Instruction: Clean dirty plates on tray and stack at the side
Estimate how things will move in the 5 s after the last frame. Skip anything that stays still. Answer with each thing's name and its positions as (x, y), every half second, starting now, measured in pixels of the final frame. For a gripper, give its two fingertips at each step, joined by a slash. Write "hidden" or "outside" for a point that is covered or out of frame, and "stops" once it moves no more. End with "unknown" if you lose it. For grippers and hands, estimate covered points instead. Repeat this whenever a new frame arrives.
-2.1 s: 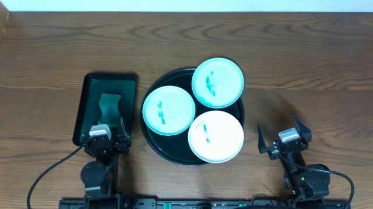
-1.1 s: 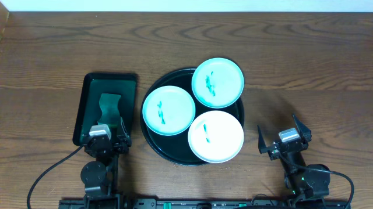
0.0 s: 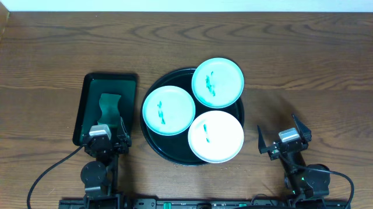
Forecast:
robot's left gripper: (98, 121)/(121, 118) (98, 121)/(121, 118) (100, 121)/(122, 119) (90, 98)/(114, 96) (101, 93)/(124, 92) (99, 95)/(122, 91) (93, 105)/(113, 98) (93, 107)/(112, 101) (94, 108)/(113, 104) (100, 114)/(110, 111) (103, 105)/(111, 103)
robot's right gripper: (258, 125)/(290, 114) (258, 125)/(290, 114) (259, 123)/(291, 113) (261, 104)/(295, 92) (245, 77)/(273, 71) (219, 76)/(236, 76) (191, 96)/(200, 95) (194, 108)/(199, 108) (194, 108)/(194, 108) stops

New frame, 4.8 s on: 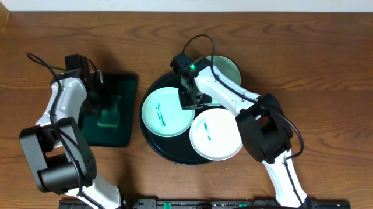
green sponge: (109, 110) (110, 111) (110, 105) (111, 98) (140, 107) (164, 115) (162, 112) (165, 109) (166, 111) (166, 112) (163, 109)
robot's left gripper: (103, 108)/(112, 105) (110, 106)/(117, 105) (115, 108)/(116, 107) (110, 91)/(112, 90) (157, 102)/(158, 102) (162, 113)/(164, 112) (160, 111)/(161, 110) (160, 104)/(161, 104) (168, 107)/(170, 107) (161, 109)/(163, 108) (162, 101)/(163, 101)

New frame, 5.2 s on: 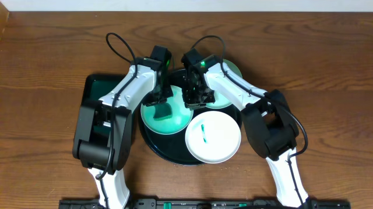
green sponge: (161, 105) (168, 111) (154, 99) (119, 103) (112, 102) (108, 99) (104, 98) stops
mint green plate: (167, 110) (167, 110) (167, 109) (164, 113) (167, 107) (176, 92) (177, 93) (211, 86) (270, 66) (270, 74) (270, 83)
mint green plate: (216, 84) (216, 84) (217, 84) (208, 78) stops
white plate: (213, 137) (213, 137) (212, 138) (215, 131) stops
robot's left gripper: (158, 102)/(160, 101) (170, 106)/(171, 106) (150, 93)/(152, 93) (109, 95)/(110, 94) (107, 93)/(108, 92) (103, 91)/(104, 90) (97, 90)/(98, 89) stops
robot's right gripper: (192, 109)/(192, 109) (192, 109)/(192, 109) (192, 109)/(192, 109) (189, 108)/(189, 108) (190, 95)/(190, 95) (193, 82)/(193, 82) (193, 86)/(193, 86) (236, 67)/(236, 67) (299, 86)/(299, 86) (282, 98)/(292, 102) (238, 118)/(247, 117)

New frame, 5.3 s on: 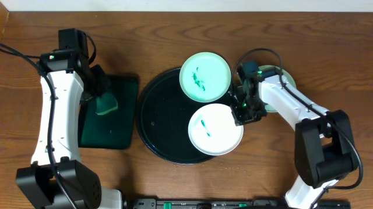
green sponge: (105, 99) (105, 100) (110, 99) (130, 103) (155, 113) (164, 118) (174, 123) (175, 122) (168, 119) (166, 119) (158, 111)
white plate: (216, 129) (187, 123) (174, 121) (174, 122) (174, 122) (174, 122) (174, 122) (174, 122) (173, 121) stops
robot's left gripper: (98, 91)/(100, 90) (98, 92)/(100, 91) (101, 92)/(103, 91) (123, 93)/(125, 92) (158, 112)/(159, 111) (166, 119)/(167, 118) (170, 120)/(171, 120) (171, 114)/(172, 113) (170, 116)/(171, 116) (167, 116)/(168, 116) (155, 104)/(156, 103)
robot's right gripper: (237, 124)/(243, 123) (213, 122)/(213, 122) (194, 114)/(204, 113) (197, 116)/(199, 116) (198, 116)/(198, 116) (198, 115)/(198, 115) (198, 115)/(198, 115) (199, 115)/(199, 115) (198, 116)/(198, 116) stops

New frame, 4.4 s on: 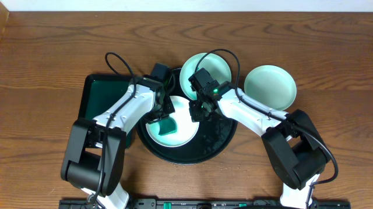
green sponge: (166, 120) (164, 115) (134, 97) (111, 103) (103, 105) (103, 104) (103, 104) (111, 99) stops
white plate: (173, 121) (171, 120) (171, 118) (171, 118) (177, 106) (186, 89) (178, 99) (206, 69) (230, 75) (253, 82) (268, 87)
robot's left gripper: (163, 117)/(164, 117) (161, 110)/(163, 110) (131, 89)/(132, 88) (96, 98)/(97, 97) (96, 97)/(97, 96) (96, 96)/(97, 95) (96, 96)/(97, 95) (104, 92)/(105, 91) stops
robot's right gripper: (198, 116)/(198, 116) (197, 115)/(197, 115) (196, 115)/(197, 114) (196, 116)/(196, 116) (201, 103)/(201, 103) (200, 87)/(200, 87) (193, 92)/(193, 92) (237, 62)/(237, 62) (301, 86)/(301, 86) (284, 75)/(291, 78) (228, 69)/(237, 66)

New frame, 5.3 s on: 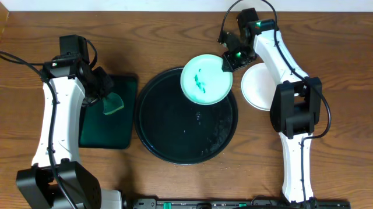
green sponge: (111, 99) (111, 100) (125, 100) (157, 102) (174, 107) (176, 107) (176, 108) (177, 111) (159, 108) (137, 104) (116, 99)
mint green plate: (206, 80) (182, 103) (183, 108) (184, 108) (184, 108) (184, 108) (184, 108) (184, 108) (184, 105) (185, 101) (186, 98)
robot's left gripper: (104, 92)/(105, 91) (104, 93)/(105, 92) (120, 93)/(121, 92) (155, 95)/(157, 94) (179, 107)/(180, 107) (168, 104)/(169, 104) (181, 100)/(182, 100) (177, 110)/(179, 110) (177, 96)/(178, 95) (157, 82)/(158, 82) (107, 89)/(108, 88)
robot's right gripper: (224, 69)/(227, 68) (205, 91)/(205, 91) (204, 98)/(209, 96) (206, 100)/(206, 100) (206, 100)/(206, 100) (206, 100)/(206, 100) (206, 100)/(206, 100) (206, 100)/(206, 100) (207, 100)/(207, 100) (207, 100)/(207, 100) (206, 95)/(206, 95)

